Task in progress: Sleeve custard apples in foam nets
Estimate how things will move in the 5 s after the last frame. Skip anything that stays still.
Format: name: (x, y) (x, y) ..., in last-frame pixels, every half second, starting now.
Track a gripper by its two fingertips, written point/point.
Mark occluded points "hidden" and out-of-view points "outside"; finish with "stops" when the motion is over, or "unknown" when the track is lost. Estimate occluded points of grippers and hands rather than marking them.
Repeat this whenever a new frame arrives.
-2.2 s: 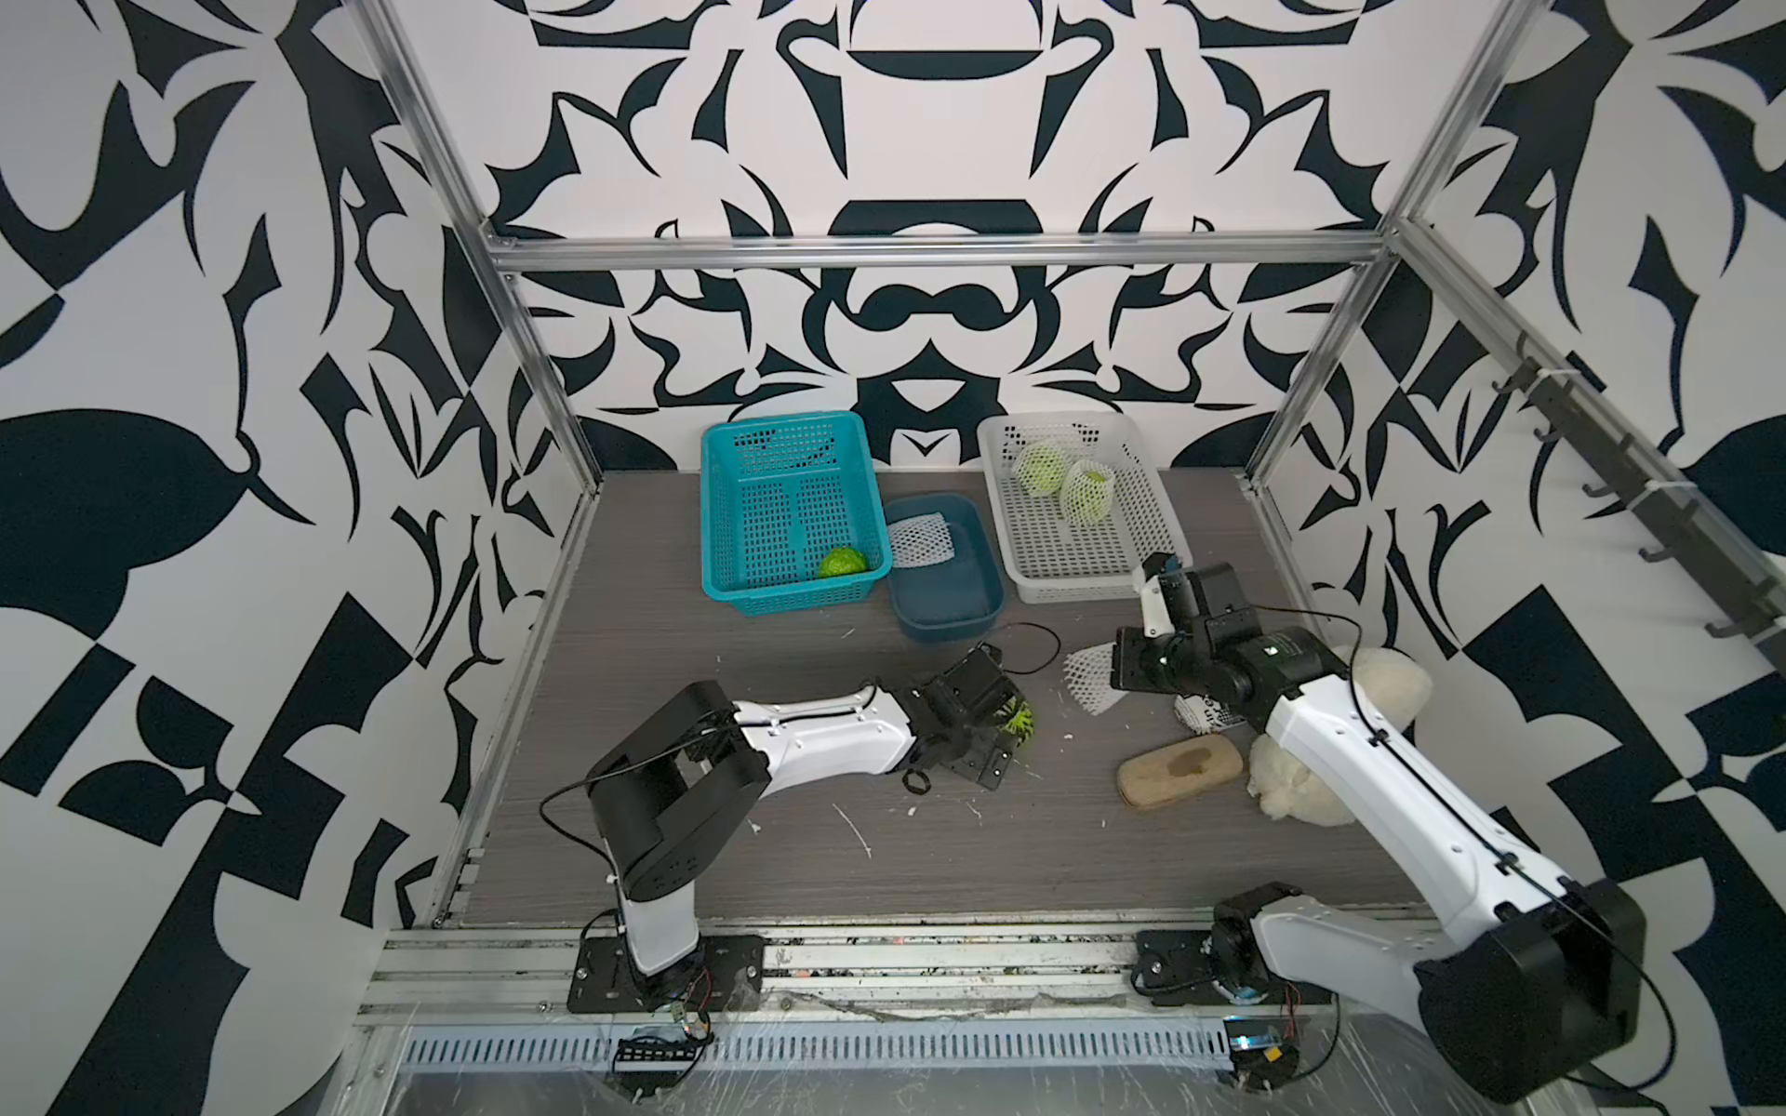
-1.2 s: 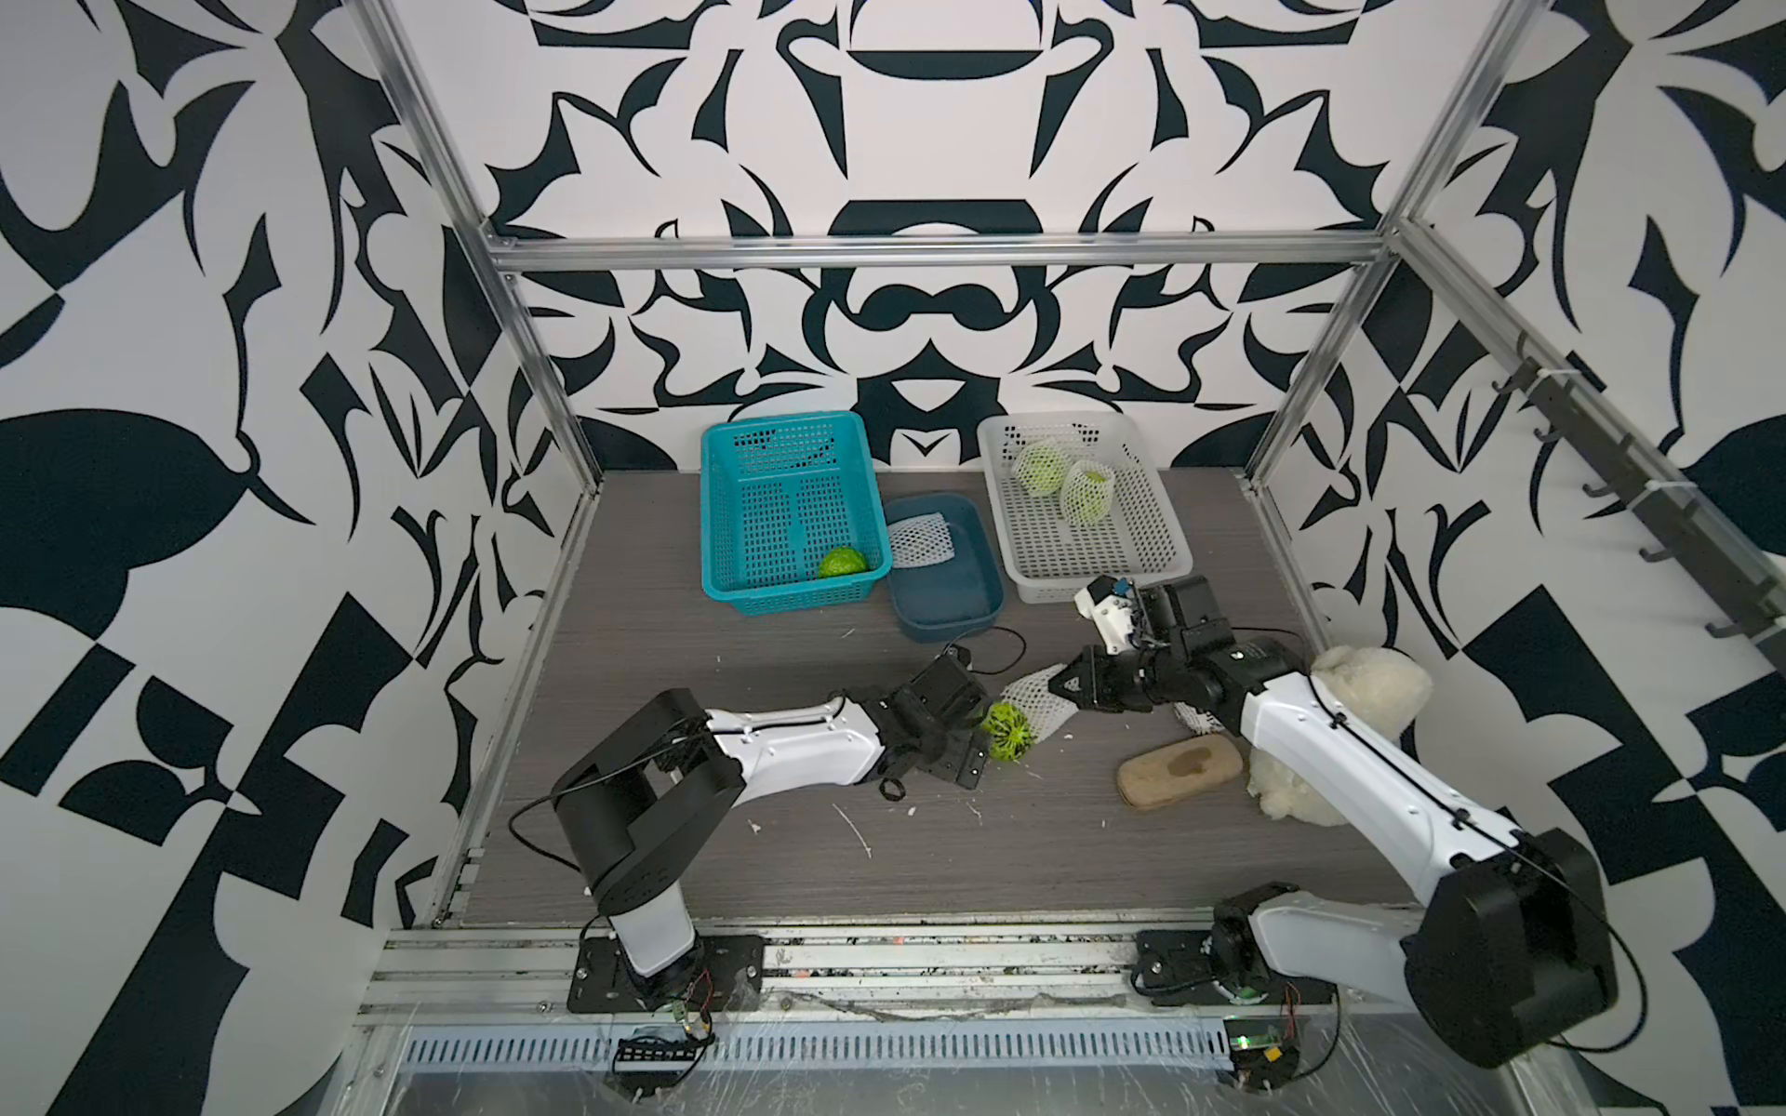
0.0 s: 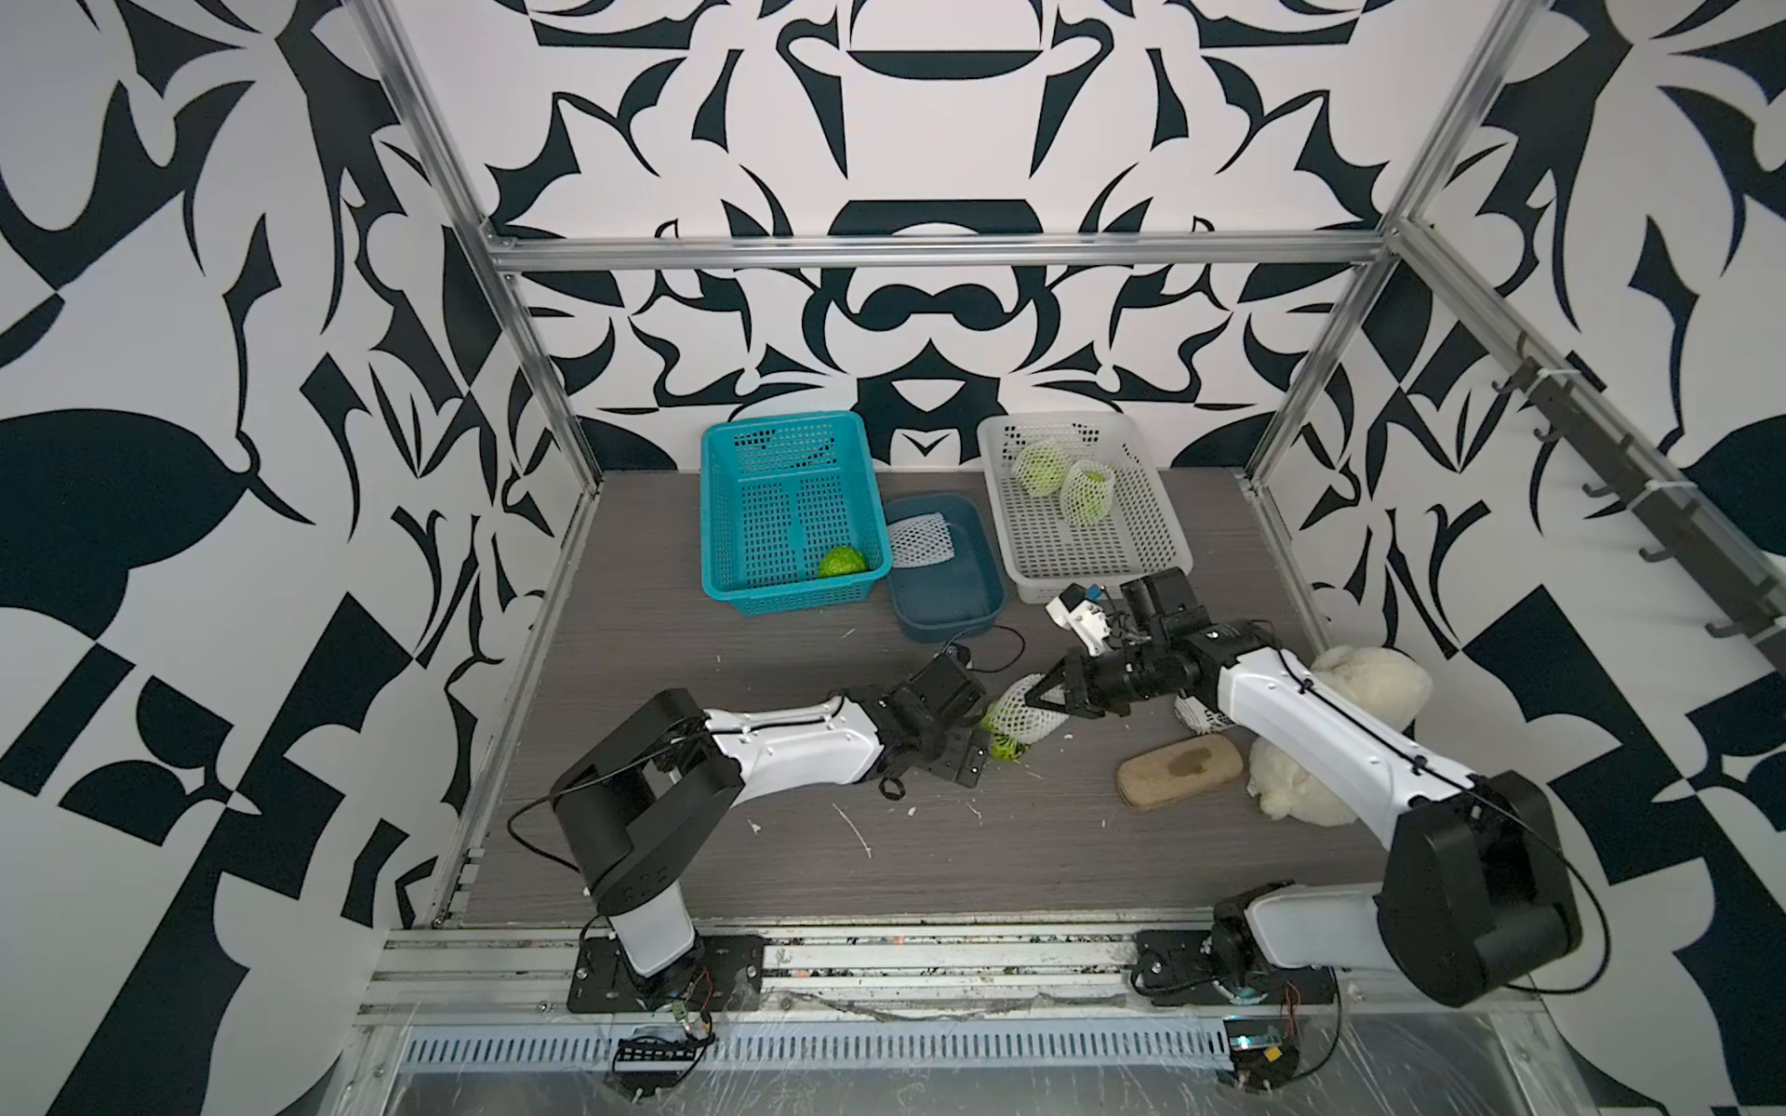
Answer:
left gripper: (979, 770)/(994, 725) (979, 770)/(994, 725) (981, 766)/(995, 722) (974, 766)/(990, 720) (950, 766)/(963, 716) (936, 766)/(947, 714) (934, 765)/(945, 712) (932, 759)/(943, 706) (933, 755)/(943, 701) (932, 742)/(939, 689) (927, 714)/(929, 667)
right gripper: (1024, 703)/(1027, 692) (1041, 670)/(1046, 658) (1025, 675)/(1028, 664) (1022, 678)/(1025, 667) (1019, 688)/(1021, 677) (996, 695)/(1000, 684) (984, 697)/(990, 686) (988, 707)/(994, 695) (986, 717)/(993, 693) (992, 724)/(997, 682) (1002, 742)/(999, 692)

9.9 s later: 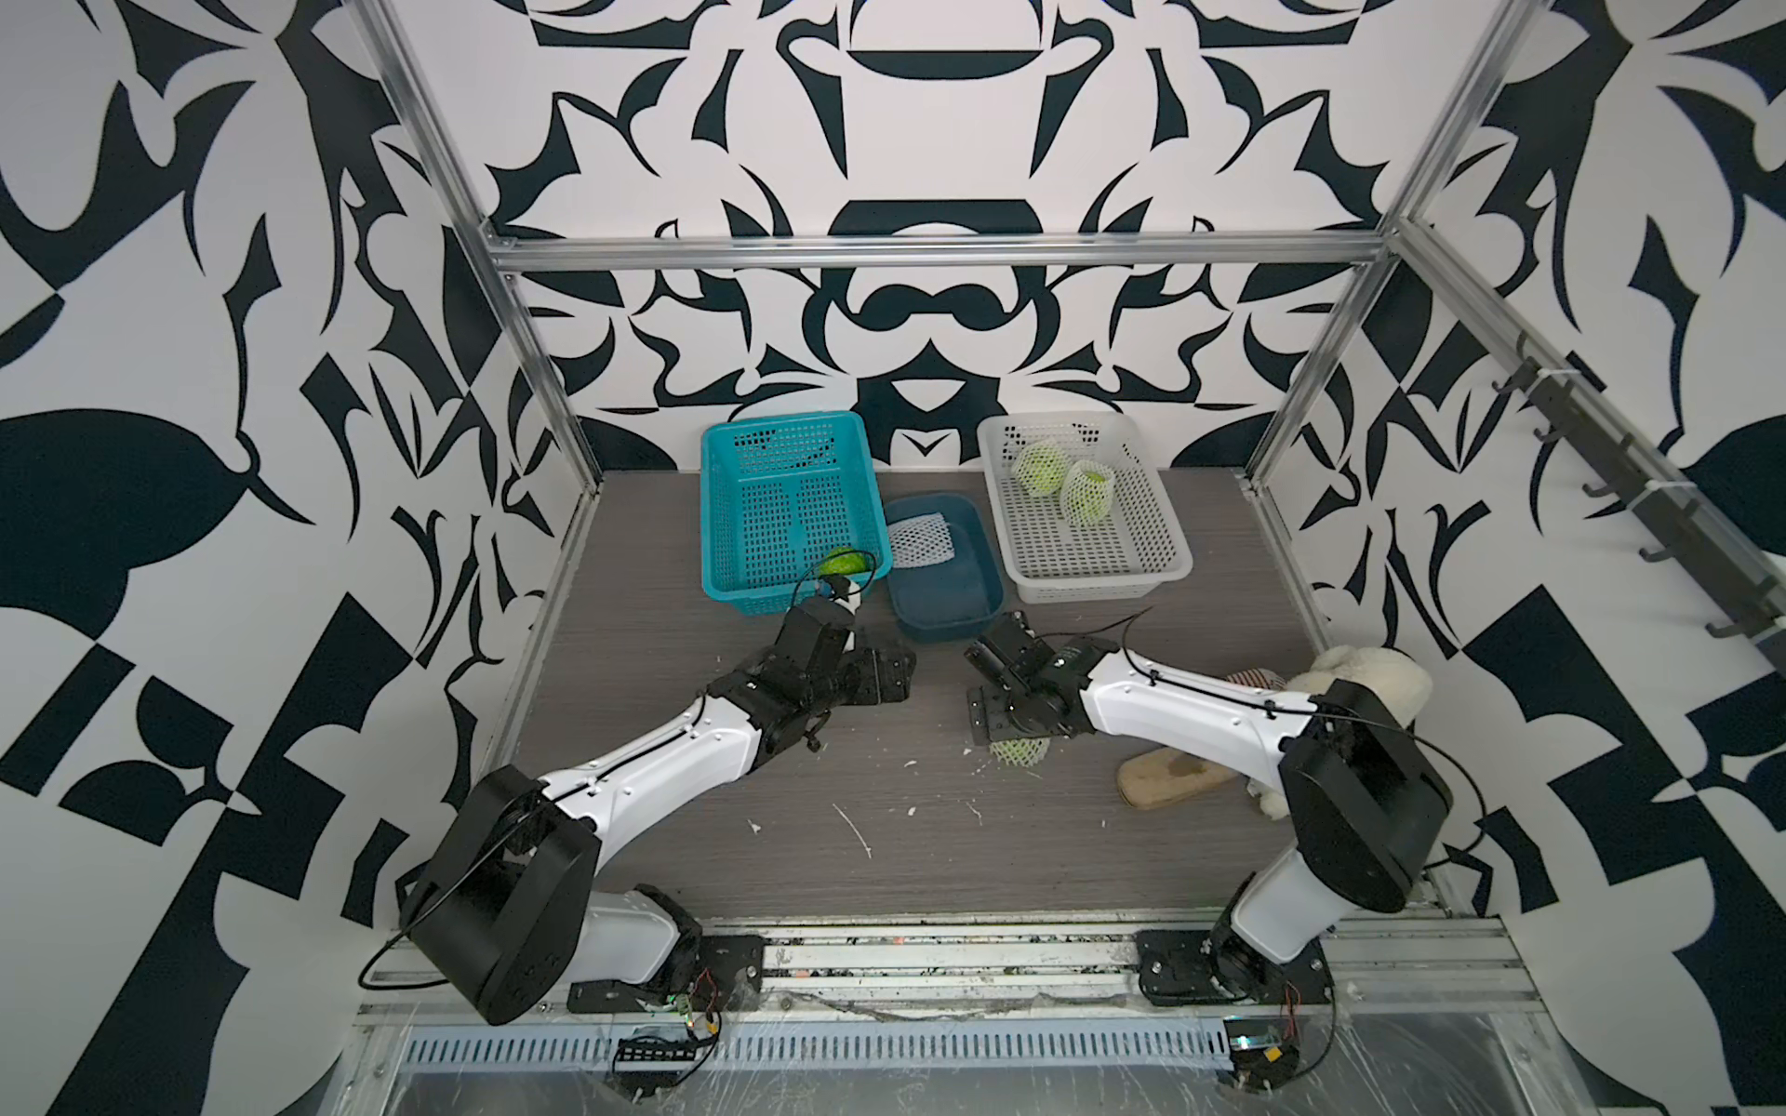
green custard apple: (1019, 734) (1016, 734) (1021, 735) (1025, 736) (1019, 737) (1012, 737) (1007, 735) (1006, 729) (1005, 723) (1007, 695) (1005, 697)
white foam net: (1019, 731) (1016, 731) (1021, 732) (1025, 733) (1019, 734) (1012, 734) (1007, 733) (1006, 729) (1005, 725) (1007, 695) (1005, 697)
left gripper: (907, 697)/(912, 653) (907, 697)/(912, 653) (907, 697)/(912, 653) (907, 697)/(912, 653) (907, 697)/(913, 653) (912, 701)/(921, 658) (931, 714)/(942, 675) (950, 722)/(958, 685) (968, 731)/(974, 695) (968, 731)/(974, 695) (935, 706)/(941, 672)
right gripper: (977, 742)/(968, 692) (974, 745)/(968, 692) (980, 747)/(973, 693) (986, 750)/(978, 694) (982, 751)/(975, 698) (975, 753)/(969, 699) (983, 753)/(977, 698) (1005, 761)/(1001, 709) (1027, 770)/(1024, 720) (1021, 767)/(1019, 717) (1010, 742)/(1005, 692)

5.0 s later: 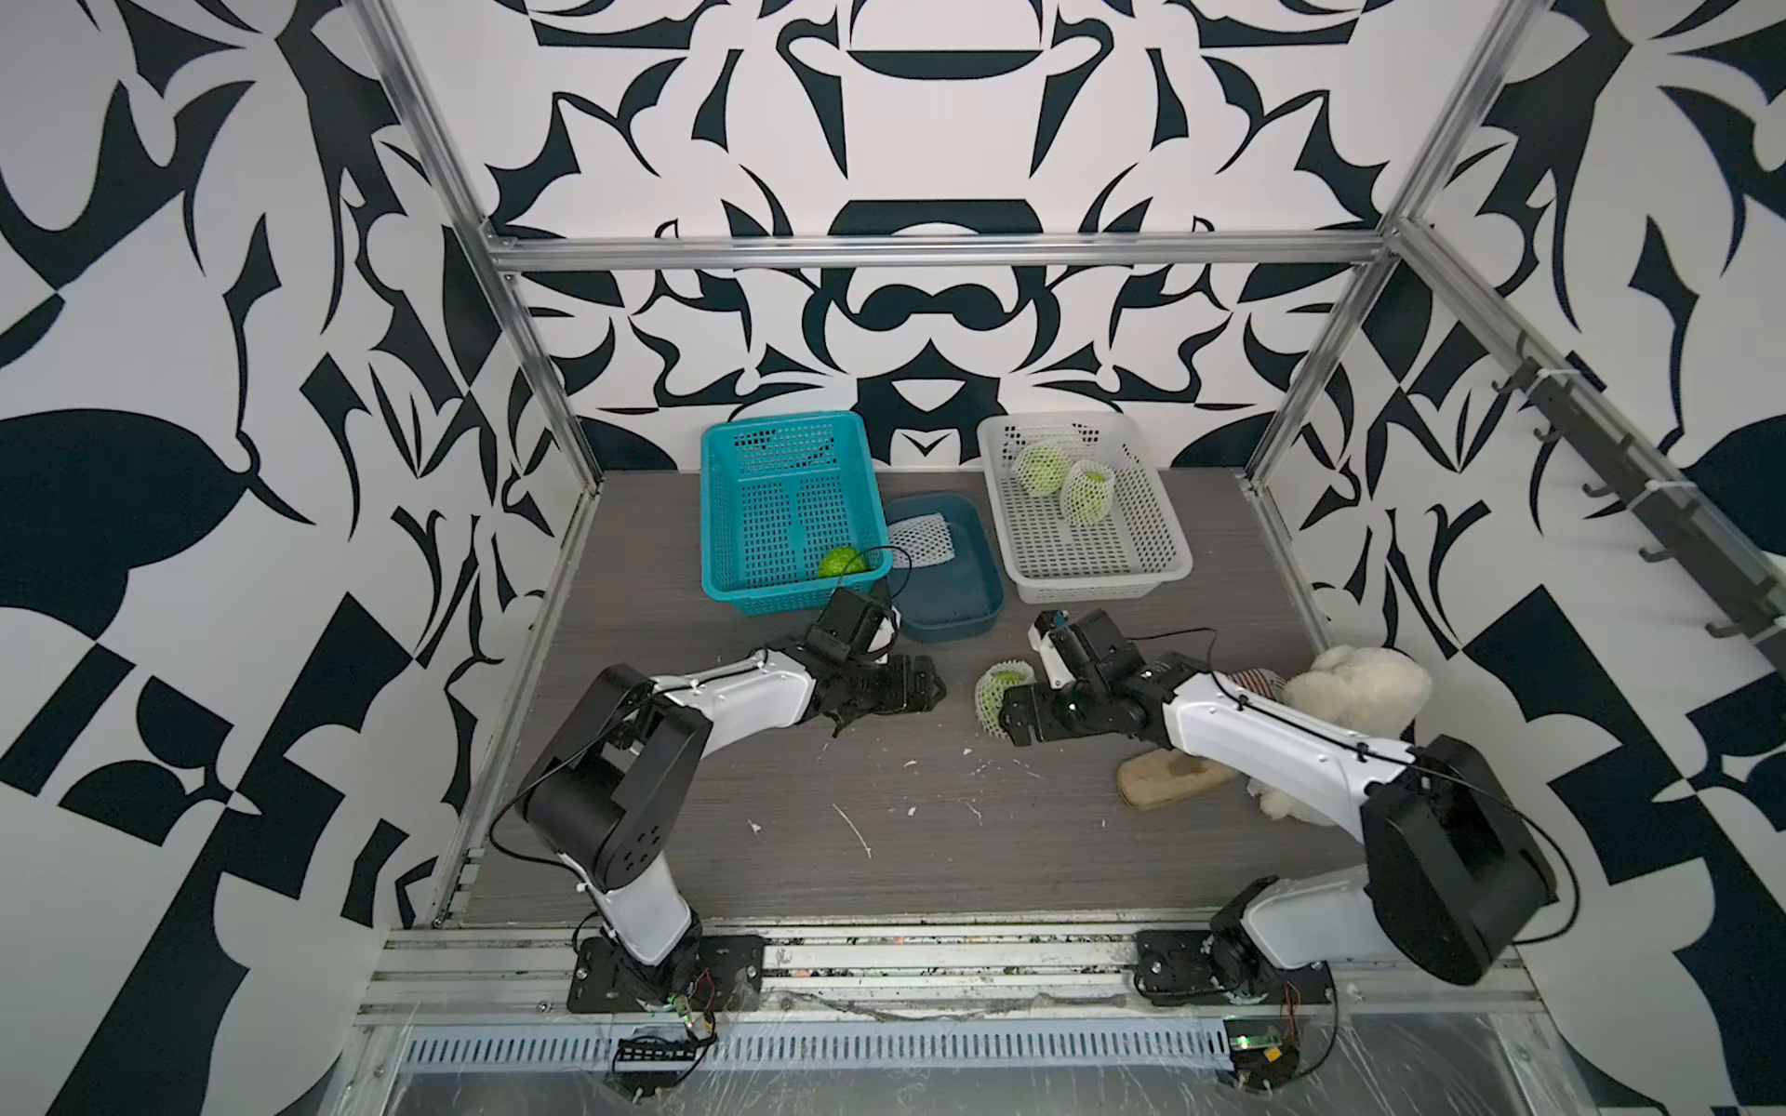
green custard apple: (1005, 697) (1007, 697) (1013, 697) (1002, 660) (979, 597) (956, 534) (949, 516) (951, 519) (954, 519) (962, 519) (1042, 502)
white foam net: (1005, 697) (1007, 695) (1013, 696) (1001, 660) (978, 597) (954, 534) (946, 516) (948, 519) (951, 521) (959, 522) (1042, 502)
left gripper: (935, 706)/(941, 672) (934, 705)/(939, 671) (932, 703)/(938, 670) (920, 696)/(922, 661) (899, 683)/(897, 647) (878, 671)/(871, 633) stops
right gripper: (1010, 742)/(1005, 692) (991, 727)/(984, 679) (990, 725)/(983, 679) (976, 684)/(972, 643) (953, 616)/(950, 584) (929, 547)/(928, 525) (921, 527)/(921, 507) (921, 530)/(921, 510) (923, 533)/(923, 513) (931, 533)/(931, 511) (1019, 523)/(1017, 486)

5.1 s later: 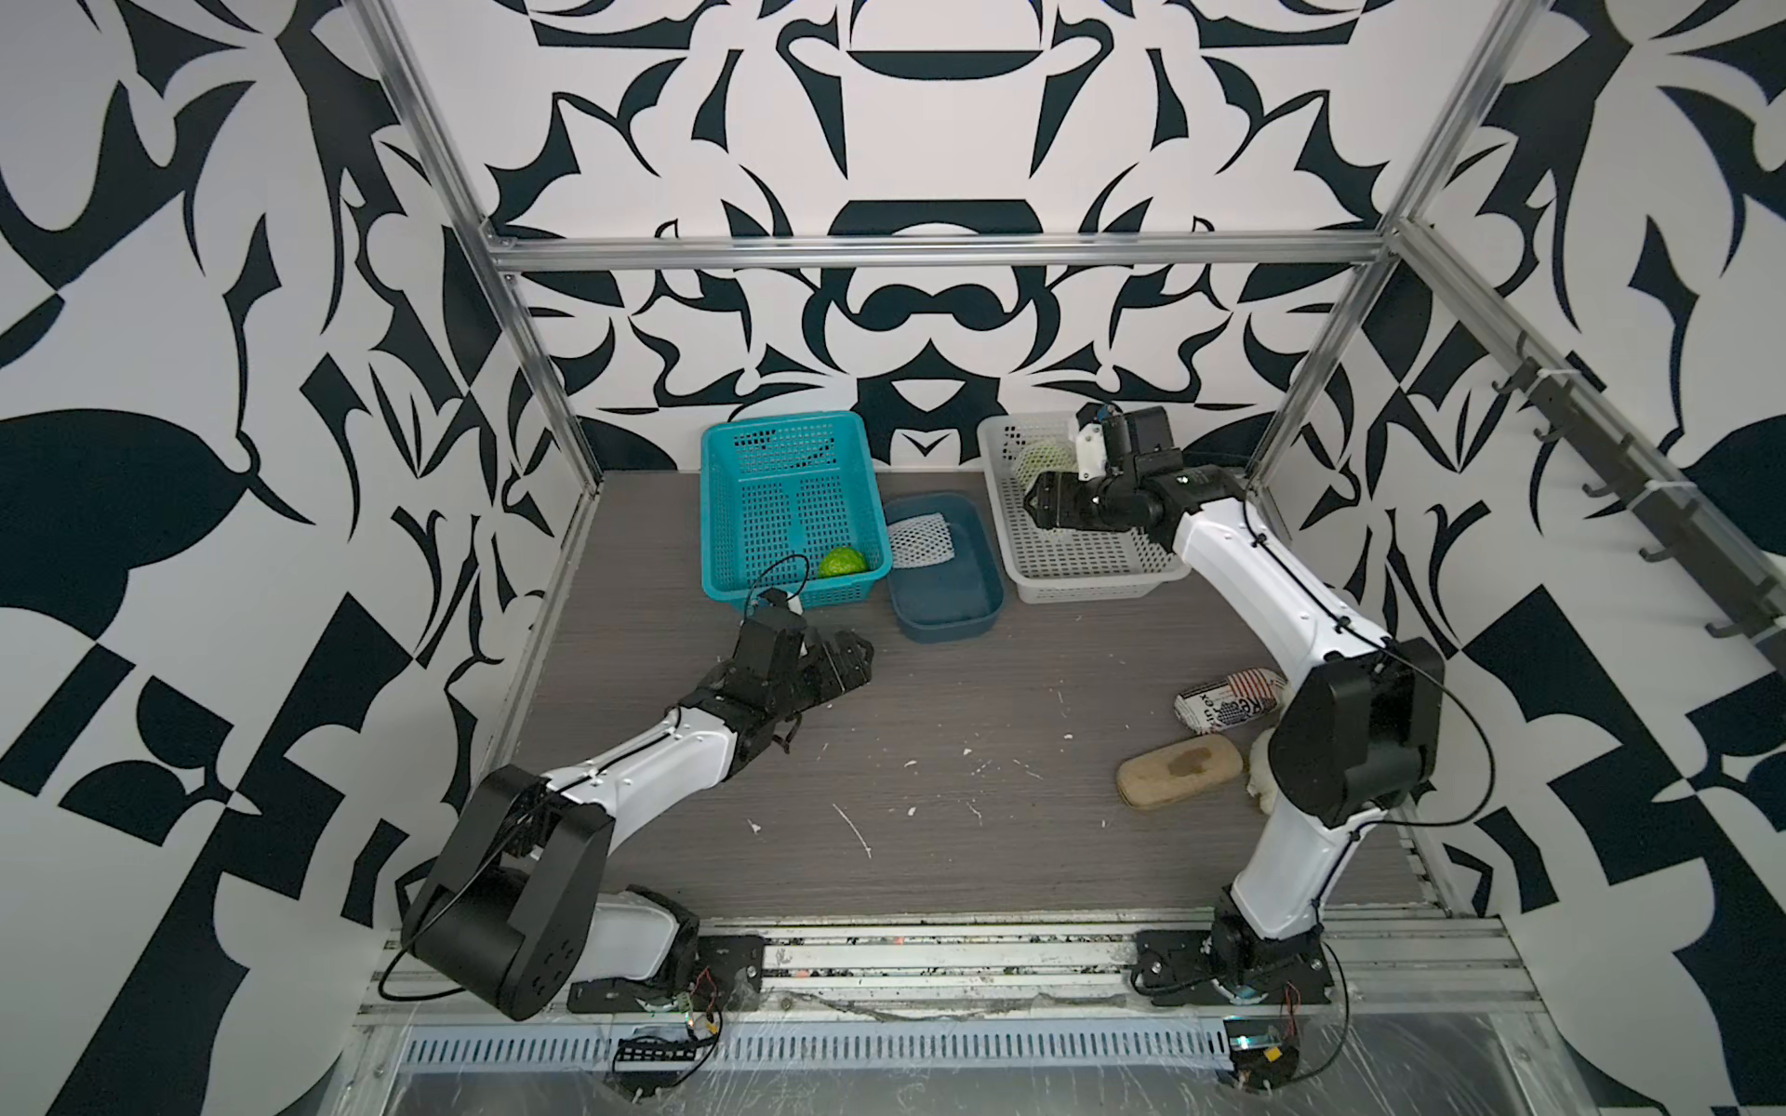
green custard apple: (843, 566) (843, 566) (843, 566) (843, 566) (843, 566) (843, 566) (843, 566) (842, 566) (837, 563) (831, 550) (873, 586)
left gripper: (868, 678)/(865, 639) (867, 678)/(865, 639) (865, 681)/(862, 642) (865, 679)/(861, 639) (865, 648)/(861, 605) (863, 594)/(860, 550) (857, 552)/(854, 510) (857, 567)/(851, 526) (855, 570)/(850, 531) (845, 554)/(839, 515) (883, 606)/(882, 560)
right gripper: (1032, 522)/(1030, 483) (1037, 529)/(1037, 490) (1021, 536)/(1021, 499) (1015, 540)/(1015, 499) (1018, 527)/(1018, 484) (1035, 523)/(1035, 478) (1054, 551)/(1054, 503) (1075, 553)/(1078, 502) (1077, 556)/(1080, 503) (1077, 562)/(1080, 509) (1073, 569)/(1079, 518)

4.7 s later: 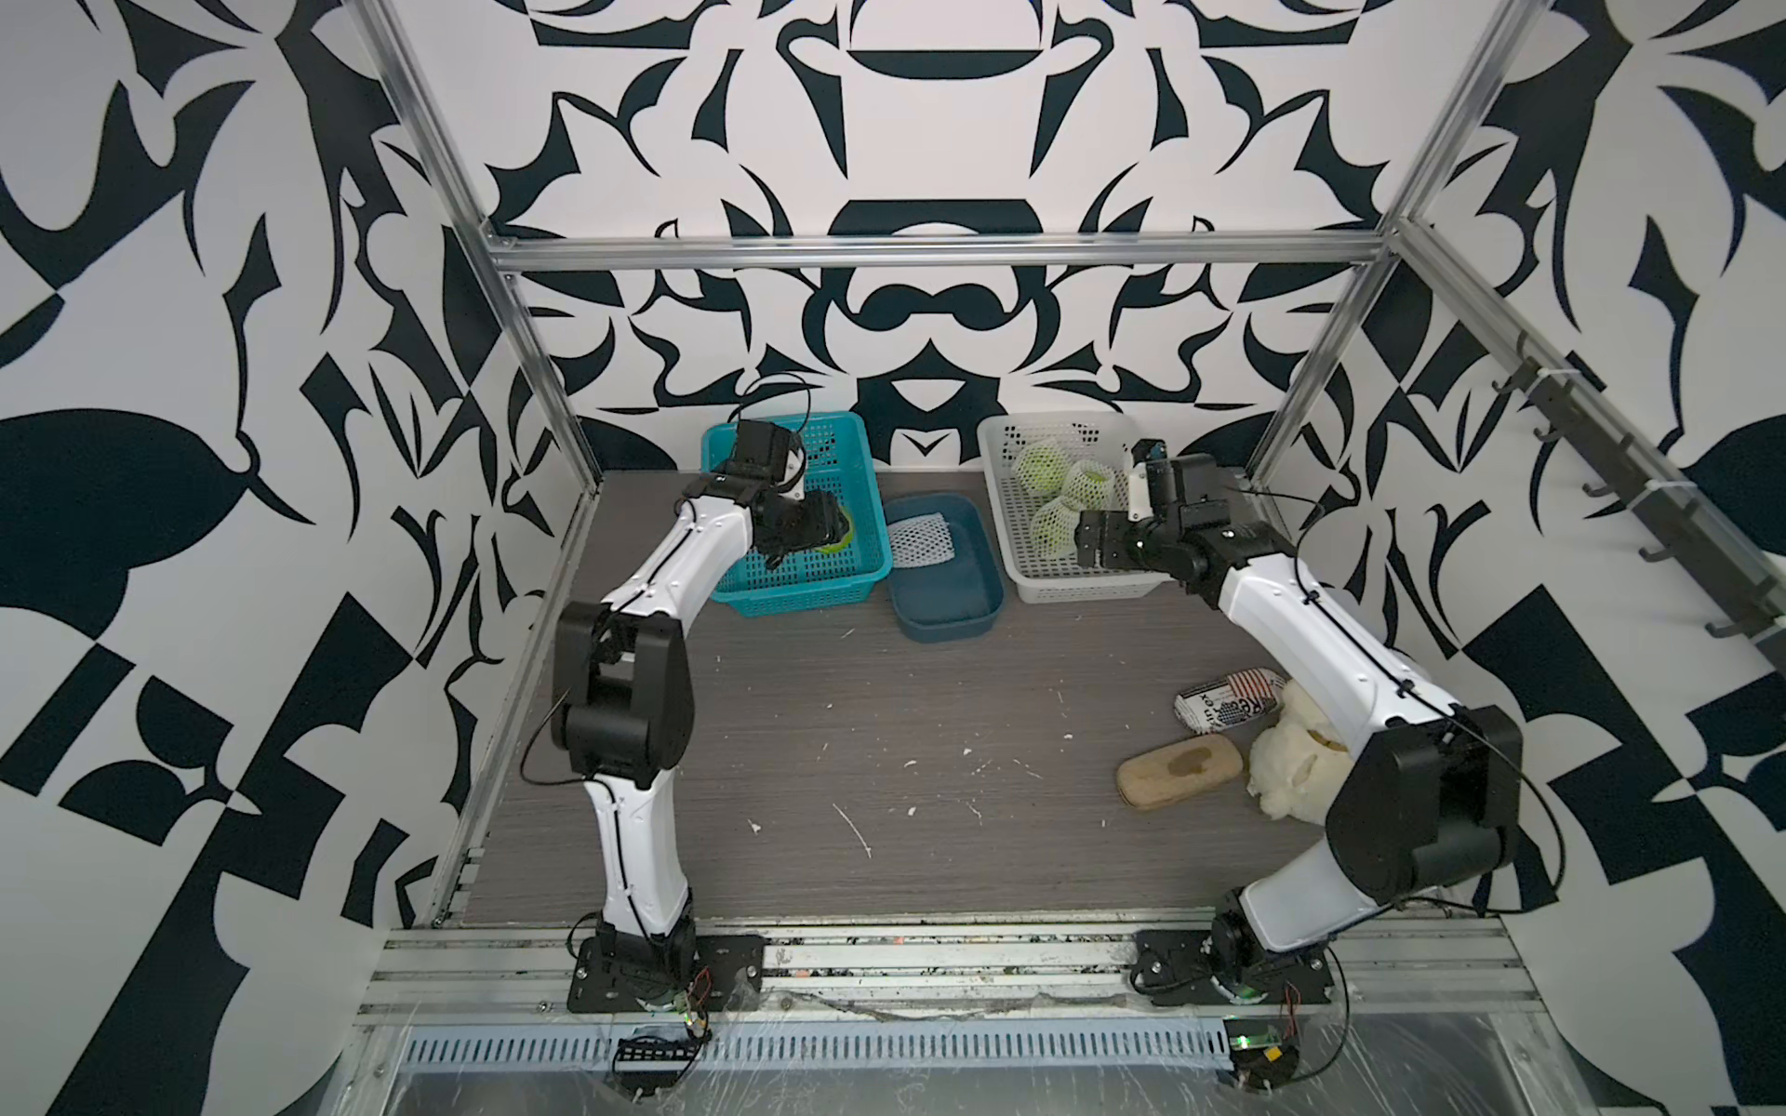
green custard apple: (829, 530) (895, 614) (940, 692) (953, 730) stops
left gripper: (843, 538)/(837, 499) (904, 639)/(904, 591) (952, 725)/(957, 674) (975, 769)/(985, 716) (943, 731)/(948, 677) (875, 658)/(869, 608) (851, 643)/(845, 596) (848, 642)/(843, 594) (870, 629)/(864, 585) (910, 619)/(905, 578) (938, 617)/(935, 575)
right gripper: (1077, 564)/(1080, 513) (1071, 571)/(1078, 521) (1063, 576)/(1073, 527) (1060, 575)/(1073, 526) (1017, 568)/(1026, 521) (929, 563)/(933, 521) (901, 564)/(902, 527) (912, 555)/(912, 530) (933, 549)/(935, 527) (946, 565)/(949, 543) (949, 583)/(952, 561)

